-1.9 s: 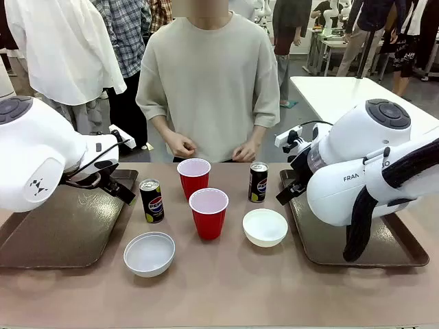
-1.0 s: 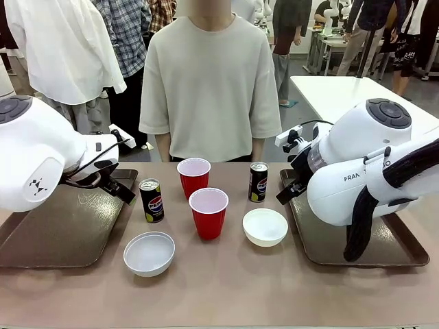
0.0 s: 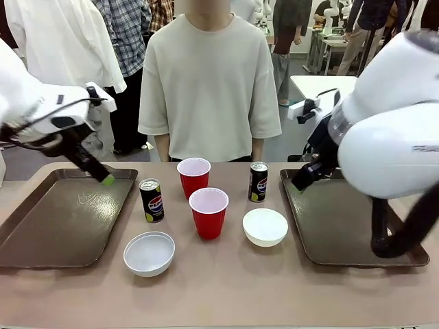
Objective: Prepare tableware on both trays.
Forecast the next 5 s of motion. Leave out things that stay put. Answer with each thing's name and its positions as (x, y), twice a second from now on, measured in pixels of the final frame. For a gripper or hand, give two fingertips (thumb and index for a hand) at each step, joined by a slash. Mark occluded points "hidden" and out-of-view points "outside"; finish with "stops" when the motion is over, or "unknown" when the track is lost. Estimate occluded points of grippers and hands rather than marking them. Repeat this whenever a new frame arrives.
red plastic cup: (194, 180) (194, 180) (194, 180) (194, 180) (194, 180) (194, 180) (194, 180) (196, 164) (200, 138) (204, 102) (232, 85)
hand on the right: outside outside outside outside outside outside (228, 145)/(230, 156) (224, 140)/(219, 151) (217, 133)/(201, 144) (218, 109)/(192, 119) (242, 89)/(228, 99)
robot's left gripper: (108, 182)/(86, 163) (84, 191)/(62, 170) (87, 173)/(84, 172) (35, 150)/(44, 169) (30, 154)/(29, 173) (30, 155)/(29, 174) (30, 155)/(29, 173) (36, 158)/(32, 174) (96, 182)/(69, 179) (119, 218)/(91, 205) (128, 228)/(101, 215)
robot's right gripper: (325, 173)/(297, 189) (347, 178)/(315, 196) (338, 151)/(314, 141) (360, 158)/(350, 132) (371, 181)/(360, 156) stops

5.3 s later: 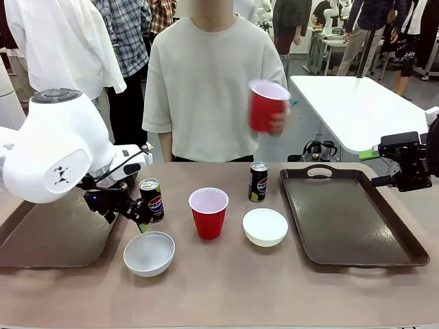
red plastic cup: (268, 106) (337, 167) (350, 182) stops
black Pepsi can: (152, 201) (152, 201) (152, 201) (152, 201) (152, 201) (152, 201) (152, 201) (149, 199) (134, 195) (79, 185) (78, 186)
pale grey bowl: (150, 254) (150, 254) (150, 254) (150, 253) (151, 252) (139, 229) (128, 210) (101, 225) (77, 238) (69, 239) (70, 235)
hand on the left: outside outside outside outside outside outside (176, 144)/(174, 150) (166, 170)/(153, 173) (144, 189)/(121, 189) (88, 177)/(63, 180) (89, 160)/(60, 169)
hand on the right: (264, 104)/(281, 115) (317, 166)/(345, 163) outside outside outside outside outside outside outside outside outside
robot's left gripper: (143, 229)/(113, 220) (144, 243)/(114, 235) (135, 247)/(129, 246) (135, 251)/(133, 250) (133, 248)/(132, 248) (109, 204)/(107, 204) (108, 208)/(107, 208) (108, 209)/(106, 209) (56, 233)/(54, 233) (52, 234)/(50, 234) (54, 227)/(52, 227)

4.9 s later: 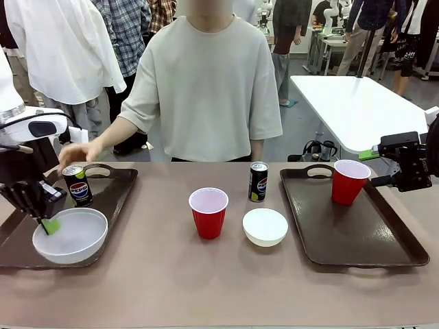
black Pepsi can: (258, 182) (258, 182) (258, 182) (258, 182) (258, 182) (258, 182) (258, 182) (258, 182) (258, 182) (249, 164) (210, 84)
pale grey bowl: (70, 236) (72, 233) (74, 229) stops
hand on the right: outside outside outside outside outside outside outside (240, 148)/(243, 157) (246, 180)/(266, 182) (241, 163)/(254, 165) (221, 85)/(200, 90)
robot's left gripper: (52, 232)/(50, 232) (54, 215)/(53, 215) (56, 220)/(55, 220) (69, 226)/(43, 226) (66, 224)/(46, 223) (91, 202)/(63, 205) (52, 151)/(52, 172) (0, 153)/(8, 182) stops
robot's right gripper: (372, 183)/(360, 157) (372, 183)/(360, 157) (372, 183)/(360, 157) (372, 183)/(360, 157) (372, 183)/(360, 157) (372, 183)/(360, 158) (372, 183)/(360, 157) (372, 183)/(360, 158) (372, 183)/(360, 158) (374, 163)/(343, 152) (359, 186)/(323, 183)

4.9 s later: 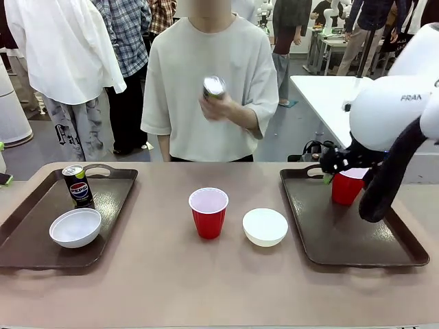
black Pepsi can: (214, 93) (196, 52) (198, 74) (290, 165) (315, 186) (314, 186) hidden hidden hidden hidden hidden
hand on the right: (224, 95)/(204, 99) (207, 49)/(183, 54) (208, 69)/(193, 79) (278, 160)/(303, 160) (303, 176)/(324, 170) (298, 147)/(307, 141) outside outside outside outside outside
robot's right gripper: (365, 182)/(328, 180) (349, 189)/(314, 187) (349, 190)/(314, 189) (386, 197)/(352, 192) (405, 203)/(371, 196) (375, 206)/(342, 201) (318, 226)/(283, 223) (315, 225)/(281, 223) (304, 225)/(270, 227) (291, 233)/(269, 234) (284, 231)/(274, 231)

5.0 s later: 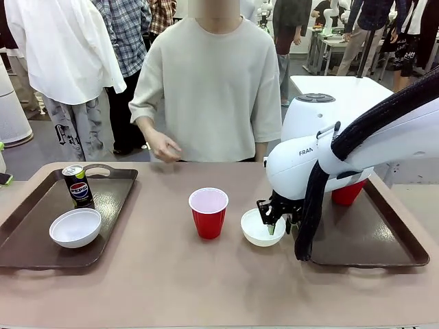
red plastic cup: (209, 212) (209, 212) (207, 193) (202, 97) (191, 80) (123, 142) (107, 166) (107, 172) stops
white bowl: (263, 227) (263, 227) (263, 227) (263, 227) (263, 227) (263, 227) (263, 226) (262, 225) (279, 217) (319, 214) (339, 221)
hand on the left: (181, 150)/(178, 158) (204, 181)/(188, 202) (211, 180)/(189, 202) (212, 111)/(205, 123) (178, 87)/(204, 92) (137, 133)/(110, 147) outside outside outside outside outside
robot's right gripper: (284, 231)/(274, 231) (297, 217)/(295, 217) (328, 207)/(327, 207) (328, 215)/(320, 214) (312, 222)/(296, 219) (292, 222)/(277, 219) (282, 222)/(279, 222) (281, 223)/(280, 223) (295, 215)/(294, 215) (342, 211)/(341, 211) (361, 217)/(360, 217)

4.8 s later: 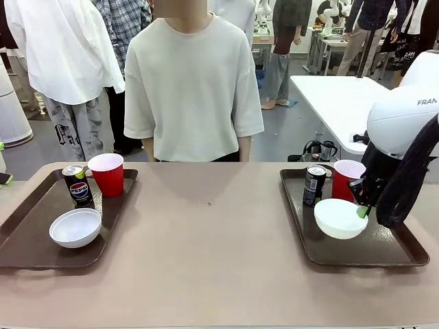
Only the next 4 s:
white bowl: (341, 219) (335, 225) (333, 229) stops
robot's right gripper: (363, 214)/(362, 214) (355, 221)/(353, 221) (360, 221)/(346, 221) (367, 206)/(337, 199) (357, 180)/(335, 151) (377, 155)/(376, 115) (372, 204)/(372, 170) stops

